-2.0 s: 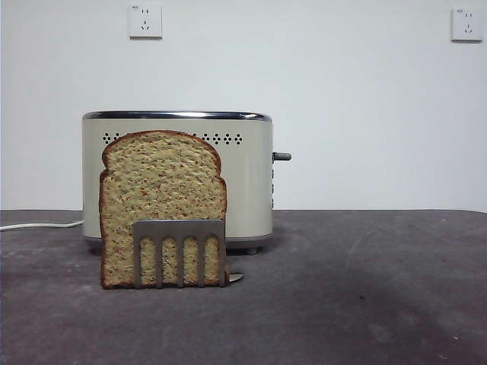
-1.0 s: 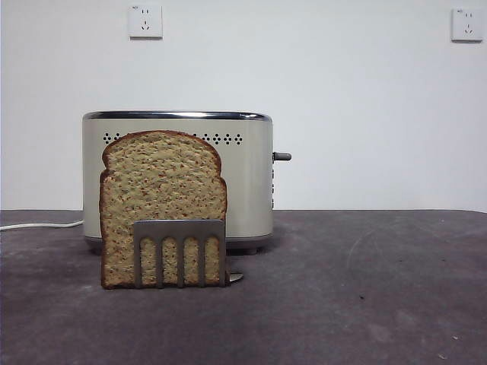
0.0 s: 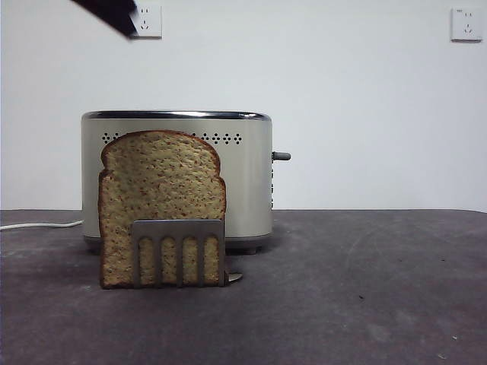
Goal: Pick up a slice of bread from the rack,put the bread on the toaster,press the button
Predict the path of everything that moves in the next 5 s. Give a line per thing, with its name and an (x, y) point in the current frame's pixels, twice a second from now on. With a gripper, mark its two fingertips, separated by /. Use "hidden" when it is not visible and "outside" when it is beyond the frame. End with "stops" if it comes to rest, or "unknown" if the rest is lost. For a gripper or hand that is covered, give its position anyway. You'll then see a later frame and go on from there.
slice of bread: (163, 211) (163, 211) (163, 205) (181, 75) (174, 17) (176, 45) (177, 83) (180, 121) (180, 129) stops
left gripper: (132, 15)/(133, 39) (158, 163)/(167, 157) (163, 160)/(165, 157) outside outside (171, 17)/(173, 16) (173, 49)/(175, 47) (183, 69)/(182, 70) outside outside outside
right gripper: outside outside outside outside outside outside outside (434, 11)/(431, 8) (352, 40)/(350, 37) (299, 96)/(298, 93) (283, 142)/(282, 140)

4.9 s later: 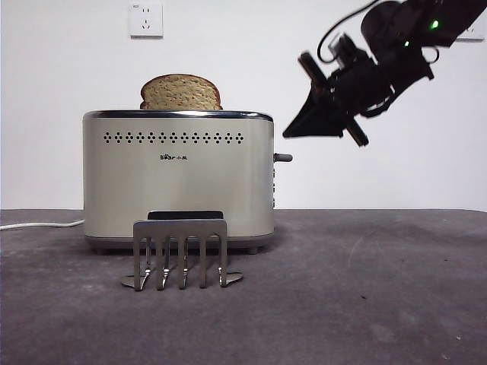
slice of bread: (180, 129) (181, 140) (181, 159) (181, 155) (181, 129) (177, 124) (174, 128) stops
gray toaster lever: (282, 158) (283, 169) (282, 187) (282, 187) (283, 164) (283, 156) stops
right gripper: (284, 136)/(283, 134) (279, 163)/(277, 161) (276, 181)/(275, 178) (277, 178)/(277, 175) (286, 142)/(285, 139) outside outside outside outside outside outside

